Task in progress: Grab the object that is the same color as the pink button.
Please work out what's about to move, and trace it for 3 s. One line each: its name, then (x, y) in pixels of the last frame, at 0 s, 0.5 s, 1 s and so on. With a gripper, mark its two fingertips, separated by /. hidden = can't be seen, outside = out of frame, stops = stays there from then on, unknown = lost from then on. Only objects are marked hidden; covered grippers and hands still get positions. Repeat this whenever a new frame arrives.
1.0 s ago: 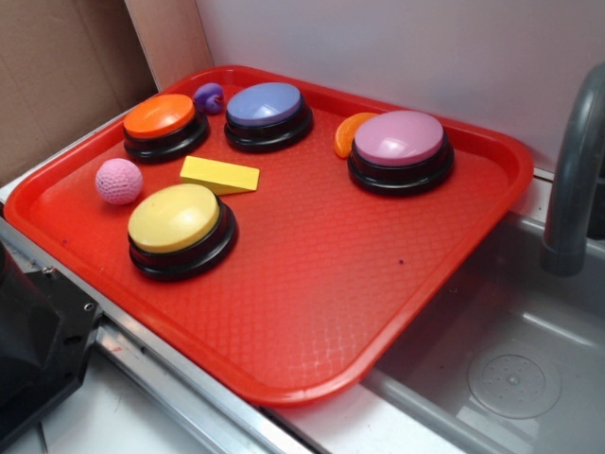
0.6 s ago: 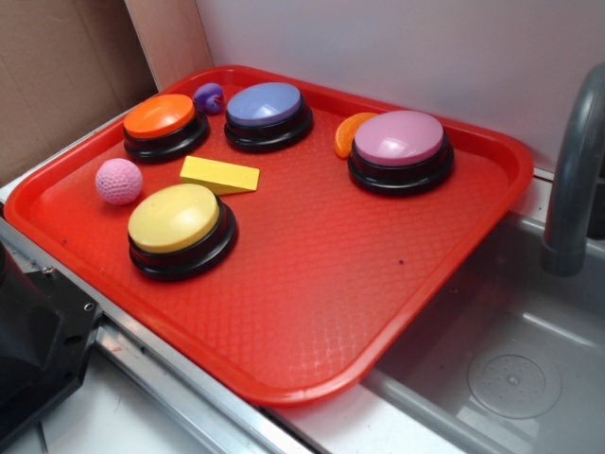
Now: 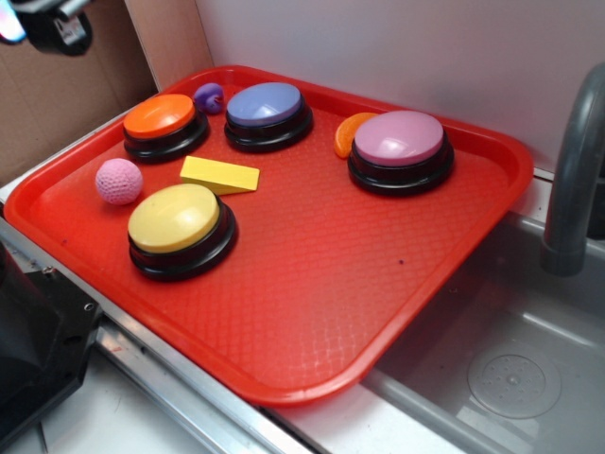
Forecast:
pink golf ball: (119, 182) (119, 182) (119, 182) (121, 182) (118, 183) (117, 159) (132, 100)
robot's right gripper: (23, 39)/(76, 48) (66, 99)/(119, 106) (87, 145)/(139, 153) (92, 174)/(144, 183) (101, 186)/(140, 191) (107, 161)/(139, 164) (155, 59)/(188, 62)

